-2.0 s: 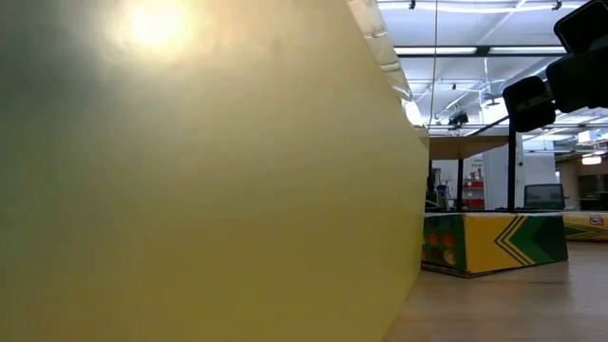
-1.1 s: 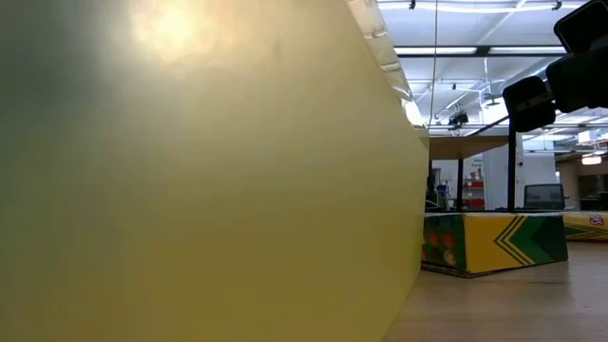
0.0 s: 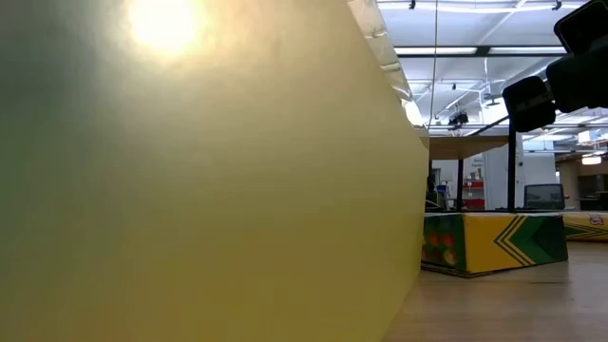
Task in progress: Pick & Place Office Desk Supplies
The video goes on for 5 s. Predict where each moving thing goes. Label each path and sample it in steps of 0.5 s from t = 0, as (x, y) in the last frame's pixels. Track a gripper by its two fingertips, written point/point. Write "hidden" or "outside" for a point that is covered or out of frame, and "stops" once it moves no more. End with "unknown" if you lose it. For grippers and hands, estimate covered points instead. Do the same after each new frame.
robot's left gripper: (58, 236)/(57, 237) (57, 236)/(57, 236) (72, 233)/(72, 233) (87, 229)/(87, 229) (117, 202)/(116, 202) (112, 199)/(105, 197) (95, 213)/(85, 212) (83, 233)/(73, 235) (82, 236)/(75, 238) (87, 235)/(85, 236) (89, 234)/(89, 234)

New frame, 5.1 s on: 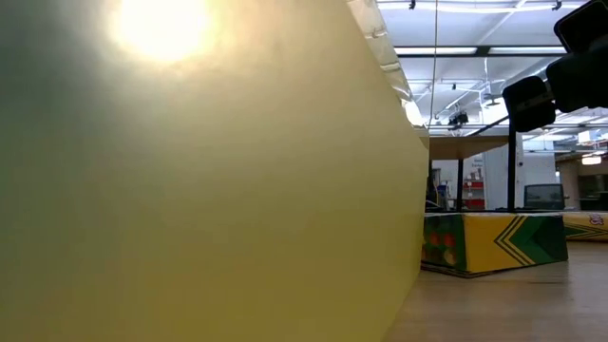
robot's left gripper: (90, 232)/(90, 232) (86, 234)/(84, 235) (86, 234)/(80, 235) (79, 236)/(72, 236) (71, 242)/(63, 243) (69, 243)/(69, 243) (72, 227)/(72, 227) (107, 165)/(106, 165) (110, 123)/(110, 123) outside outside

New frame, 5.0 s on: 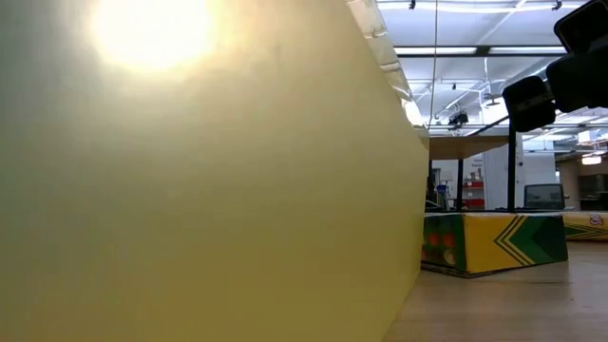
robot's left gripper: outside outside outside outside outside outside outside outside (133, 140)/(141, 127) (150, 211)/(157, 205) (154, 230)/(159, 226)

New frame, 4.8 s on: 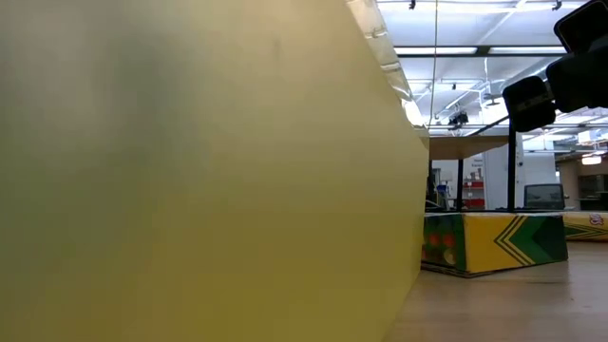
robot's left gripper: (148, 227)/(154, 223) (151, 237)/(155, 235) (155, 236)/(156, 236) (157, 233)/(157, 233) (160, 225)/(160, 225) (150, 215)/(150, 215) (141, 152)/(141, 152) (82, 44)/(82, 44) outside outside outside

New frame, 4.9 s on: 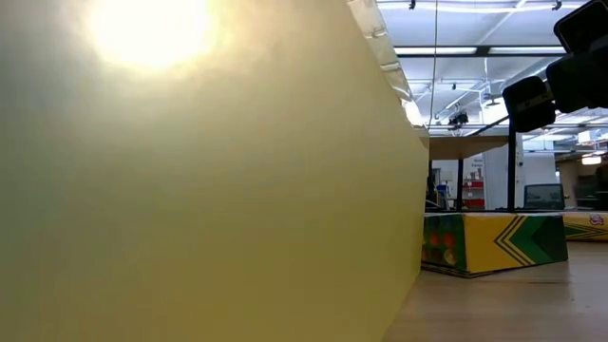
robot's left gripper: outside outside outside outside outside (71, 117)/(77, 110) (193, 130)/(197, 123) (211, 207)/(215, 205) (237, 207)/(240, 206) (222, 225)/(224, 227) (226, 225)/(227, 226)

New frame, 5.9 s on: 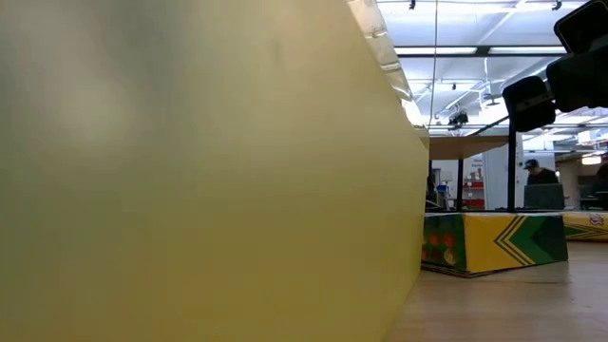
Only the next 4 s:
robot's left gripper: (220, 185)/(220, 185) (163, 122)/(163, 122) (60, 121)/(60, 121) outside outside outside outside outside outside

